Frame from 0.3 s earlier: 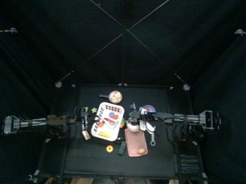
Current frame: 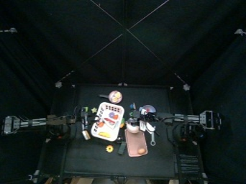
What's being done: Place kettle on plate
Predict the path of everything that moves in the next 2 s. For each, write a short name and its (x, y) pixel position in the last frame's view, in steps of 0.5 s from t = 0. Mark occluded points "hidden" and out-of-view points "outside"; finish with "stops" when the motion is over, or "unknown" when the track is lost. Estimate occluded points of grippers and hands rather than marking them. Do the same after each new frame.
pink toy kettle: (133, 126) (133, 133) (133, 138) stops
robot's right gripper: (135, 123) (135, 133) stops

